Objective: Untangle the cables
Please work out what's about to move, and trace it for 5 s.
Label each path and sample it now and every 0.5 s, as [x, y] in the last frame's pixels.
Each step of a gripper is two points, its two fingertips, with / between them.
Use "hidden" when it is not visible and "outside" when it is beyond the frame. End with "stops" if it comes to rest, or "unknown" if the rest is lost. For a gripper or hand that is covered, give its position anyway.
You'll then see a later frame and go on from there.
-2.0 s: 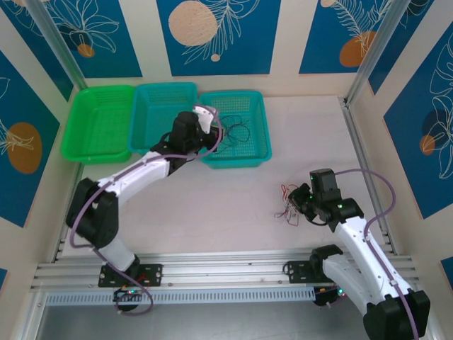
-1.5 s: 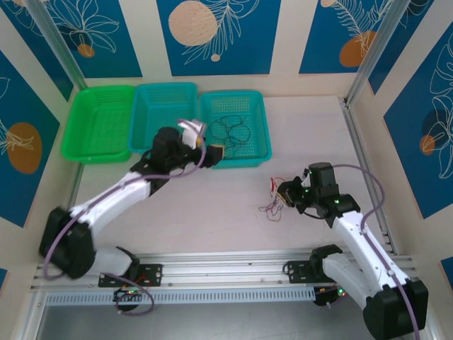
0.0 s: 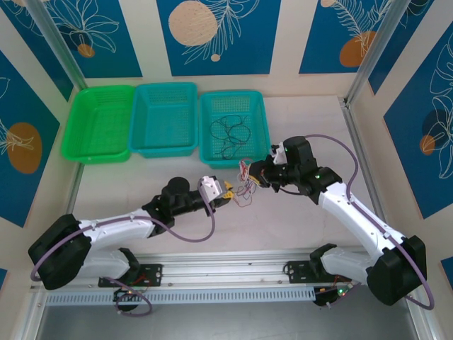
black cable: [243, 187] [242, 190] [218, 193] [184, 190] [193, 182] [216, 131] [229, 107] [232, 121] [231, 128] stops
white cable: [246, 180] [266, 189] [298, 199] [322, 202] [295, 208] [278, 209] [278, 208] [278, 208] [278, 208] [271, 210] [243, 192]
white cable: [246, 178] [268, 187] [301, 198] [325, 201] [296, 207] [280, 208] [280, 207] [280, 207] [280, 207] [274, 208] [248, 193]
white cable: [247, 181] [268, 190] [300, 200] [324, 204] [298, 211] [282, 211] [282, 210] [282, 210] [282, 210] [272, 212] [249, 196]
red cable: [244, 171] [268, 180] [301, 195] [326, 198] [294, 203] [277, 205] [278, 205] [278, 205] [277, 205] [273, 203] [246, 189]
red cable: [244, 192] [259, 196] [283, 203] [311, 203] [292, 205] [282, 206] [285, 205] [285, 205] [282, 205] [275, 208] [249, 195]
robot's left gripper: [232, 187]/[234, 192] [217, 184]/[217, 184] [182, 178]/[182, 178] [158, 164]/[158, 164] [172, 157]/[172, 157] [189, 98]/[189, 98] [213, 60]/[213, 60] [206, 103]/[227, 113] [218, 130]/[234, 151] [222, 175]/[238, 190] [226, 188]/[236, 191]
robot's right gripper: [246, 173]/[247, 174] [274, 189]/[275, 191] [307, 200]/[308, 203] [331, 205]/[332, 208] [287, 198]/[292, 205] [280, 178]/[294, 194] [279, 176]/[294, 194] [280, 179]/[295, 198] [277, 187]/[292, 205] [277, 208]/[279, 209] [252, 196]/[253, 196]

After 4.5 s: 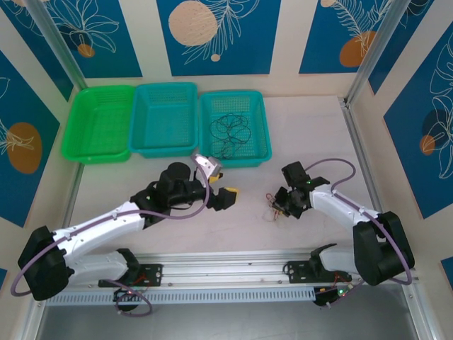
white cable: [271, 210] [243, 192] [240, 190] [237, 188] [235, 188] [241, 191] [247, 194] [249, 196] [253, 196] [251, 195] [238, 197]
white cable: [274, 208] [248, 193] [250, 194] [252, 195] [254, 196] [255, 196] [256, 196] [254, 197] [273, 198] [284, 205] [282, 213]
white cable: [273, 212] [249, 196] [251, 197] [254, 199] [256, 200] [256, 199] [257, 199] [256, 200] [274, 201] [288, 209] [288, 217]
red cable: [273, 203] [246, 189] [248, 189] [250, 190] [252, 190] [253, 191] [254, 192] [253, 194] [273, 195] [281, 203] [276, 211]
red cable: [275, 208] [249, 195] [251, 195] [252, 196] [253, 196] [254, 197] [254, 198] [252, 200] [269, 201] [278, 204] [277, 208]
robot's left gripper: [223, 175]/[238, 191] [226, 188]/[236, 191] [228, 189]/[236, 192] [229, 189]/[229, 189] [200, 174]/[200, 174] [189, 178]/[190, 178] [219, 196]/[223, 198] [241, 206]/[247, 210] [245, 200]/[245, 200] [220, 190]/[220, 190] [220, 192]/[220, 192]
robot's right gripper: [277, 208]/[279, 209] [252, 196]/[254, 196] [239, 197]/[240, 197] [237, 196]/[238, 196] [271, 196]/[272, 197] [283, 198]/[284, 198] [262, 193]/[263, 193] [256, 197]/[256, 198] [266, 197]/[266, 198] [292, 204]/[296, 216] [255, 189]/[271, 196]

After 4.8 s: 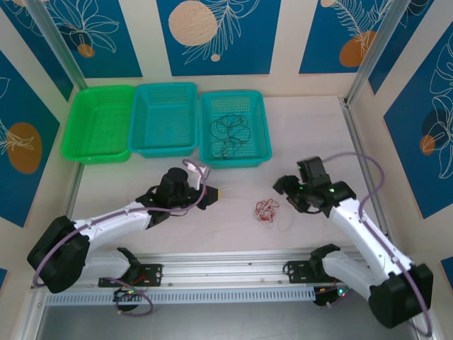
white cable: [248, 198] [223, 195] [198, 192] [185, 196] [161, 149] [158, 93] [176, 124] [173, 130] [170, 137] [168, 142] [168, 142]
white cable: [273, 214] [295, 212] [318, 209] [285, 204] [280, 203] [280, 203] [280, 203] [280, 203] [280, 203] [280, 203] [276, 201]
white cable: [280, 218] [300, 215] [320, 211] [288, 205] [287, 204] [287, 204] [287, 204] [287, 204] [287, 204] [286, 204] [281, 202]
red cable: [266, 211] [291, 211] [317, 210] [286, 206] [278, 207] [278, 207] [278, 207] [278, 207] [278, 207] [278, 207] [275, 206]
red cable: [267, 209] [291, 208] [315, 206] [283, 202] [273, 200] stops
robot's left gripper: [220, 192]/[220, 192] [205, 186]/[205, 186] [143, 180]/[143, 180] [156, 183]/[156, 183] [145, 136]/[145, 136] [149, 74]/[149, 74] [159, 100]/[159, 100] [148, 106]/[165, 101] [175, 133]/[189, 133] [187, 171]/[200, 170] [189, 175]/[202, 175]
robot's right gripper: [278, 189]/[290, 199] [267, 204]/[272, 206] [325, 201]/[325, 201] [286, 193]/[292, 198] [274, 169]/[285, 178] [270, 164]/[287, 176] [269, 168]/[285, 179] [269, 171]/[287, 183] [284, 182]/[302, 198] [282, 193]/[290, 200] [282, 193]/[283, 193]

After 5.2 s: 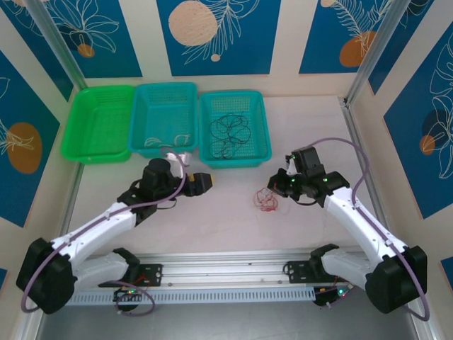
white cable: [268, 198] [226, 200] [223, 202] [223, 196] [212, 185] [192, 172] [165, 172] [187, 180] [195, 183] [196, 184] [201, 186]
white cable: [271, 199] [226, 203] [223, 205] [221, 203] [235, 199] [258, 193] [282, 191] [269, 189] [250, 193] [239, 197] [237, 193]
red cable: [268, 203] [229, 210] [227, 208] [226, 197] [217, 186] [203, 176] [173, 182] [191, 189] [198, 194] stops
red cable: [264, 198] [220, 218] [219, 220] [222, 214] [234, 206] [252, 197] [276, 194] [270, 204] [253, 210] [245, 216] [248, 210]
robot's left gripper: [201, 179]/[213, 179] [218, 186]/[225, 187] [225, 190]/[227, 191] [224, 187]/[224, 187] [224, 187]/[224, 187] [202, 173]/[202, 173] [147, 163]/[147, 163] [181, 172]/[181, 172] [195, 175]/[195, 175] [195, 176]/[195, 176] [200, 181]/[200, 181]
robot's right gripper: [269, 186]/[269, 186] [231, 184]/[231, 184] [224, 185]/[224, 185] [233, 187]/[241, 188] [228, 208]/[244, 203] [245, 193]/[245, 193] [297, 198]/[298, 198] [263, 193]/[279, 199] [245, 194]/[260, 194] [248, 213]/[266, 207] [249, 202]/[263, 194]

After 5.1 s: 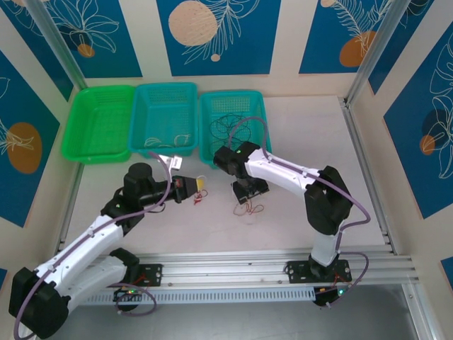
white cable: [202, 187] [214, 194] [226, 188] [226, 194] [224, 198] [219, 192] [166, 174] [153, 163] [147, 124] [171, 115] [168, 125]
white cable: [237, 192] [228, 193] [235, 197] [236, 201] [236, 204] [241, 208] [258, 203] [254, 201] stops
red cable: [200, 196] [211, 203] [229, 198] [232, 202] [233, 205] [247, 210] [259, 208] stops
red cable: [248, 208] [231, 205] [231, 205] [236, 206] [238, 207] [241, 211] [256, 212] stops
robot's left gripper: [202, 182]/[202, 182] [214, 186]/[214, 186] [220, 172]/[220, 172] [219, 184]/[225, 186] [214, 187]/[214, 187] [199, 177]/[199, 177] [138, 155]/[138, 155] [145, 146]/[145, 146] [147, 77]/[147, 77] [150, 89]/[160, 87] [145, 100]/[164, 96]
robot's right gripper: [247, 200]/[260, 193] [236, 198]/[249, 194] [235, 200]/[254, 199] [228, 195]/[246, 197] [226, 196]/[246, 194] [239, 199]/[241, 199] [272, 198]/[275, 199] [263, 178]/[278, 184] [258, 164]/[276, 170] [262, 166]/[279, 173] [268, 176]/[286, 186]

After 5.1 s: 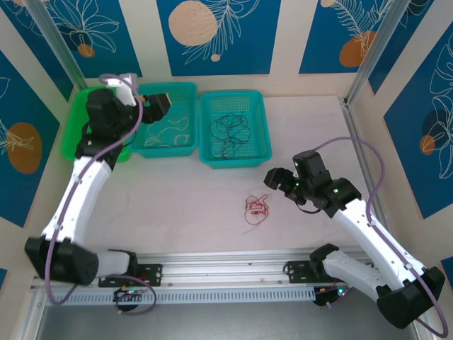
white cable: [254, 201] [254, 201] [254, 201] [254, 201] [255, 196] [252, 185] [234, 180] [220, 185] [214, 185] [205, 181] [198, 176]
red cable: [258, 206] [258, 206] [258, 206] [258, 206] [257, 202] [254, 195] [248, 193] [233, 193] [228, 191] [224, 187] [246, 186]
red cable: [256, 212] [256, 212] [256, 212] [256, 212] [256, 209] [258, 199] [258, 198] [248, 213] [245, 219] stops
robot's left gripper: [149, 98]/[168, 96] [223, 163]/[236, 173] [244, 187]/[255, 194] [256, 190]/[258, 192] [260, 180]/[260, 180] [255, 177]/[255, 177] [221, 163]/[221, 163] [214, 182]/[214, 182] [200, 179]/[200, 179] [191, 180]/[191, 180] [163, 172]/[163, 172]
robot's right gripper: [268, 180]/[286, 189] [266, 190]/[282, 201] [268, 190]/[283, 201] [272, 192]/[286, 204] [265, 197]/[279, 210] [256, 194]/[267, 205] [274, 195]/[282, 205] [255, 195]/[270, 203] [231, 199]/[246, 203] [224, 193]/[231, 193] [245, 196]/[245, 196]

